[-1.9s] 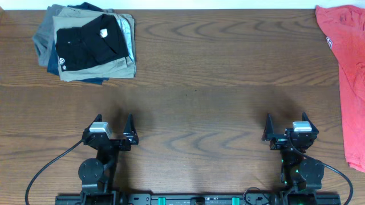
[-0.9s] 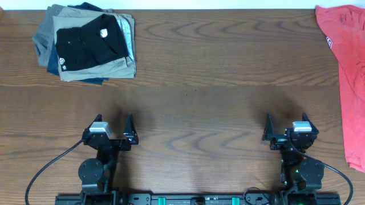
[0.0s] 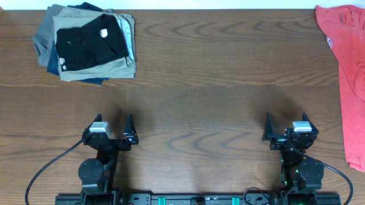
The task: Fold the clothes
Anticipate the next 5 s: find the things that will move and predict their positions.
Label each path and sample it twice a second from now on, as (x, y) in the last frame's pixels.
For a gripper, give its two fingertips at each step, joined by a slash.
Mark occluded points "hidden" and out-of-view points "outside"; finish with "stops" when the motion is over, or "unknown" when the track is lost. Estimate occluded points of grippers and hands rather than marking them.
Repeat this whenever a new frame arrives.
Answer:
robot's right gripper: (268, 114)/(301, 113) (268, 114)/(301, 113) (268, 112)/(301, 110) (229, 156)/(246, 125) (231, 162)/(243, 130) (253, 114)/(276, 88) (292, 32)/(323, 23) (355, 24)/outside (357, 57)/outside (352, 76)/outside (341, 78)/outside

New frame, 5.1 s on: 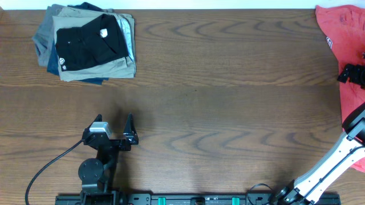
red t-shirt: (351, 74) (351, 74) (335, 78) (309, 84) (281, 89) (243, 91) (213, 93) stops
robot's right gripper: (341, 78)/outside (351, 82)/(357, 84) (354, 83)/(354, 83) (321, 49)/(321, 49) (216, 50)/(216, 50) (162, 94)/(162, 94) (174, 91)/(186, 85) (208, 47)/(226, 43) (208, 55)/(222, 54) (208, 58)/(208, 58) (183, 60)/(183, 60)

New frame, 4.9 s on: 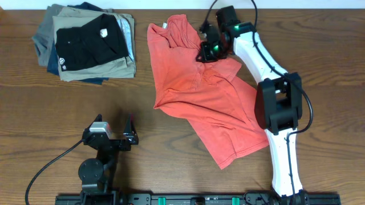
red t-shirt: (213, 93) (204, 92) (202, 92) stops
robot's right gripper: (194, 59)/(194, 59) (125, 92)/(126, 92) (137, 91)/(155, 84) (190, 81)/(205, 85) (228, 92)/(252, 95) (214, 146)/(238, 144) (209, 165)/(234, 166) (208, 170)/(236, 174) (212, 161)/(233, 165) (225, 160)/(227, 160) (243, 160)/(243, 160)

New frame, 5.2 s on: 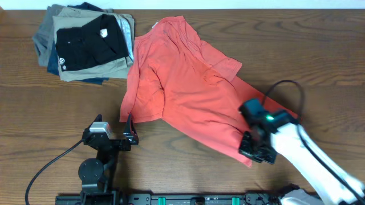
red t-shirt: (200, 91) (199, 92) (202, 97) (204, 99) stops
robot's left gripper: (102, 115)/(131, 115) (102, 115)/(131, 115) (102, 115)/(131, 115) (102, 115)/(131, 115) (102, 115)/(131, 115) (119, 115)/(143, 119) (115, 115)/(141, 113) (118, 127)/(142, 122) (112, 120)/(136, 116) (115, 122)/(139, 118) (119, 122)/(143, 117)
robot's right gripper: (252, 158)/(252, 158) (279, 159)/(279, 159) (301, 139)/(302, 140) (295, 140)/(307, 148) (282, 139)/(303, 153) (262, 147)/(280, 160) (260, 146)/(278, 158) stops

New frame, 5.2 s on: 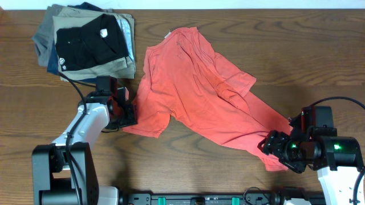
red t-shirt: (204, 99) (204, 99) (201, 102) (193, 106) (184, 114) (177, 119) (176, 120) (177, 118) (179, 115) (182, 111) (179, 112)
robot's left gripper: (126, 121)/(136, 119) (130, 124)/(131, 124) (116, 110)/(117, 110) (94, 119)/(94, 118) (68, 132)/(69, 131) (68, 132)/(69, 131) (69, 132)/(70, 132) (66, 136)/(74, 128) (69, 135)/(76, 128) stops
robot's right gripper: (259, 145)/(279, 158) (259, 145)/(279, 158) (261, 144)/(281, 158) (258, 147)/(276, 161) (258, 144)/(276, 159) (252, 148)/(270, 162) (254, 157)/(269, 170) (257, 154)/(257, 154) (261, 114)/(261, 114) (244, 65)/(244, 65) (228, 87)/(231, 88)

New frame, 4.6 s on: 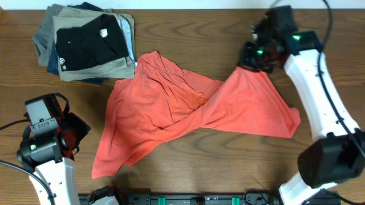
red t-shirt: (183, 110) (179, 112) (179, 112) (180, 111) (181, 111) (181, 111) (181, 111) (181, 110) (182, 109) (204, 108) (213, 107)
robot's left gripper: (69, 134)/(77, 127) (71, 134)/(78, 127) (72, 134)/(79, 127) (70, 137)/(85, 123) (71, 136)/(85, 122) (73, 135)/(87, 121) (73, 135)/(87, 121) (74, 134)/(87, 121) (79, 131)/(87, 124) (105, 133)/(114, 127) (141, 142)/(152, 139)
robot's right gripper: (236, 64)/(236, 64) (226, 90)/(241, 91) (235, 86)/(266, 87) (248, 96)/(275, 101) (243, 92)/(262, 97) (242, 91)/(255, 94) (242, 87)/(254, 90) (248, 85)/(248, 85) (269, 78)/(269, 78) (326, 84)/(326, 84) (322, 88)/(322, 88)

